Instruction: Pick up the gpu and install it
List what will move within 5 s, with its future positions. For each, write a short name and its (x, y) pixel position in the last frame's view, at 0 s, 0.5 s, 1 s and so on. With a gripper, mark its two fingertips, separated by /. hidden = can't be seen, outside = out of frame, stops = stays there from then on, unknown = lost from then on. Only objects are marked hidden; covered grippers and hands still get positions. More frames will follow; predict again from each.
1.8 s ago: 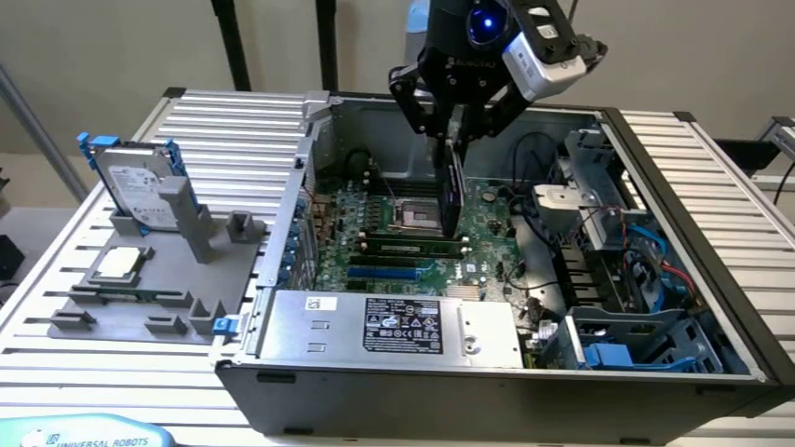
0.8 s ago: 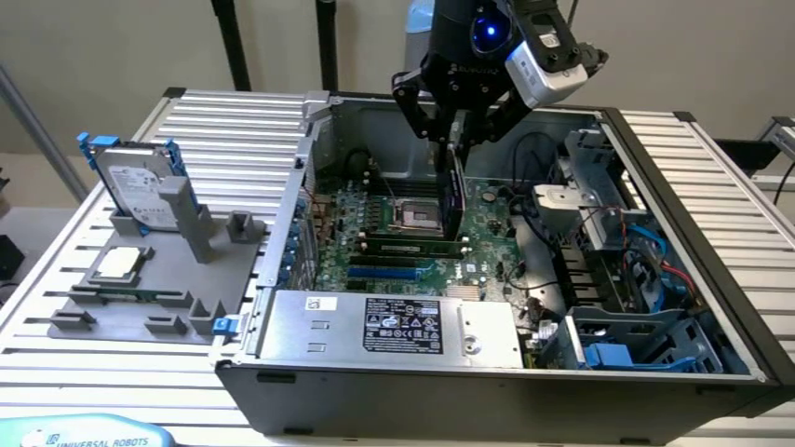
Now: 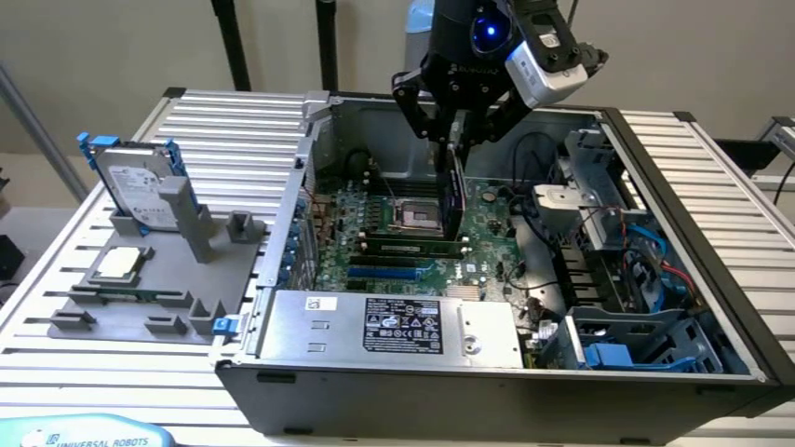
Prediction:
robot gripper: (442, 169)/(458, 169) (442, 170)/(458, 169) (442, 173)/(457, 170) (441, 176)/(456, 172) (441, 179)/(455, 174) (440, 181)/(454, 175) (440, 184)/(453, 177) (439, 186)/(452, 178) (439, 187)/(451, 180) stops

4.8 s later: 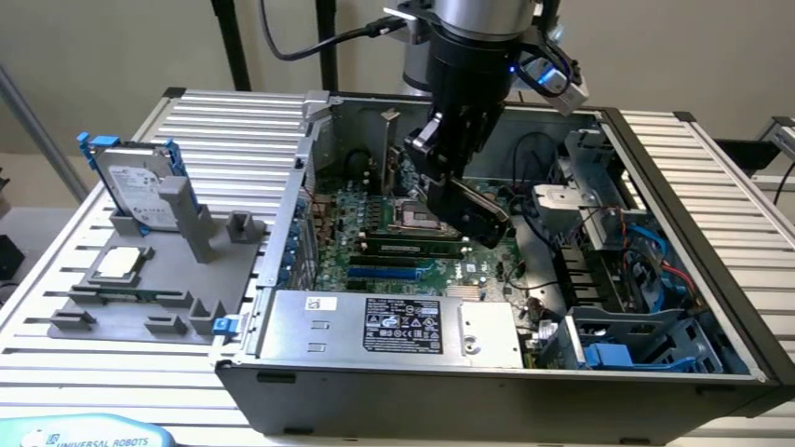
black graphics card: (448, 197) (447, 199) (445, 200) (444, 201) (442, 202) (441, 204) (435, 205) (430, 207) (424, 209) (418, 214) (412, 220)
robot gripper: (439, 191)/(448, 183) (438, 193)/(447, 185) (437, 196)/(446, 187) (438, 198)/(446, 189) (439, 199)/(445, 190) (440, 201)/(445, 191) (436, 203)/(440, 193) (432, 206)/(436, 196) (429, 208)/(432, 198) (422, 212)/(425, 202) (416, 219)/(419, 209)

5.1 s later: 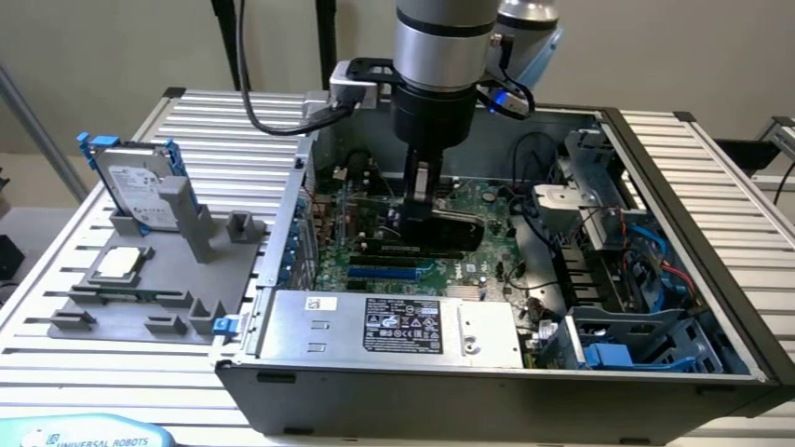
black graphics card: (411, 221) (403, 228) (396, 233) (393, 237) (389, 240) (385, 243) (382, 246) stops
robot gripper: (415, 220)/(417, 210) (407, 227)/(410, 217) (401, 233)/(403, 223) (396, 236)/(398, 226) (391, 240)/(393, 230) (386, 244)/(388, 234) (383, 247)/(384, 237) stops

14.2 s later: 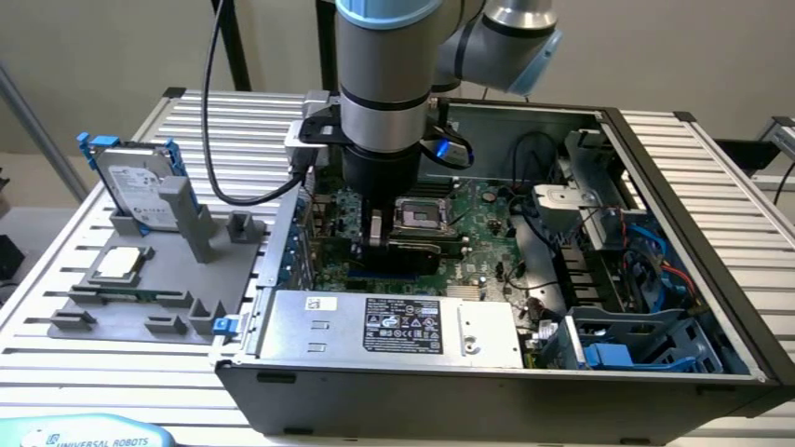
robot gripper: (375, 260)/(376, 250) (375, 260)/(376, 250) (375, 260)/(376, 250) (375, 261)/(376, 251) (375, 261)/(376, 251) (375, 262)/(376, 252) (375, 263)/(376, 253) (375, 264)/(376, 253) (375, 262)/(376, 249) (375, 249)/(376, 233) (376, 237)/(377, 221)

